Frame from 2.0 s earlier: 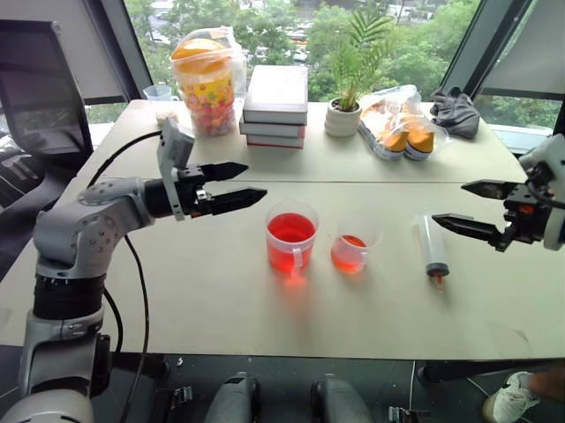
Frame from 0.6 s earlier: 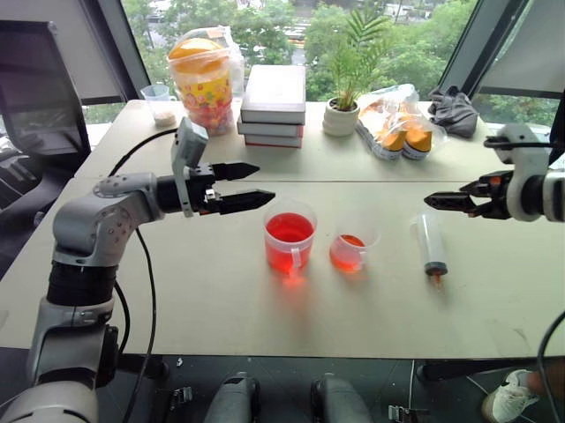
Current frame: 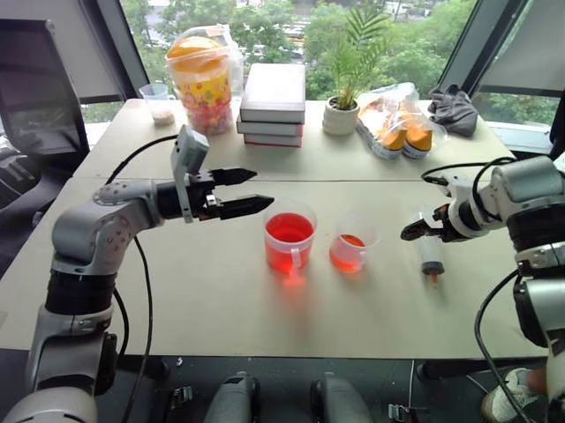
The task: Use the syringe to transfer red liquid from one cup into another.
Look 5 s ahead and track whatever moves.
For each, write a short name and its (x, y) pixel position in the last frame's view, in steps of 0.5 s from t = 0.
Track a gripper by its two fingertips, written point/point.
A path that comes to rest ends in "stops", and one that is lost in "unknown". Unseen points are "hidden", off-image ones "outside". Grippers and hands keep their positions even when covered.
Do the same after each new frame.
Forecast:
large clear plastic syringe: (432, 244) (426, 243) (415, 143) (330, 137) (291, 181) (289, 192) (288, 190) (286, 187) (285, 184) (288, 181) (326, 126)
left gripper: (258, 174)/(275, 199) (259, 171)/(276, 197) (259, 158)/(276, 184) (261, 145)/(277, 170) (275, 137)/(291, 164) (291, 139)/(297, 150) (292, 138)/(297, 144) (290, 133)/(295, 139) (289, 130)/(294, 135) (277, 112)/(293, 137) (275, 108)/(291, 136)
right gripper: (401, 236)/(420, 226) (407, 235)/(416, 218) (395, 136)/(411, 130) (309, 136)/(333, 123) (272, 182)/(295, 166) (270, 192)/(292, 176) (270, 193)/(292, 178) (270, 194)/(291, 178) (270, 194)/(290, 179) (272, 190)/(293, 175) (305, 134)/(331, 121)

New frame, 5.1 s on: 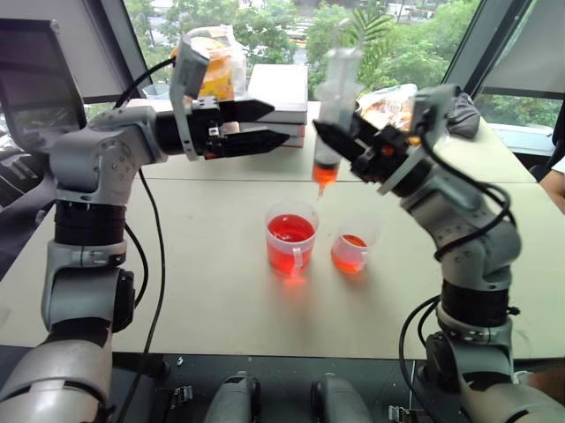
large clear plastic syringe: (335, 113) (373, 132) (366, 171) (365, 178) (363, 181) (360, 185) (358, 189) (357, 194) (401, 143) (426, 232) (426, 241)
left gripper: (275, 108)/(290, 136) (313, 114)/(328, 142) (359, 115)/(374, 143) (372, 126)/(377, 131) (369, 134)/(374, 139) (366, 144)/(371, 149) (331, 127)/(339, 143) (295, 111)/(306, 137) (274, 143)/(286, 169) (262, 158)/(276, 184) (258, 167)/(272, 193)
right gripper: (313, 121)/(341, 108) (350, 139)/(381, 127) (345, 177)/(373, 167) (344, 183)/(372, 172) (341, 185)/(370, 174) (340, 183)/(368, 171) (338, 188)/(366, 176) (336, 192)/(365, 181) (379, 137)/(408, 125) (404, 224)/(425, 211) (397, 228)/(432, 216)

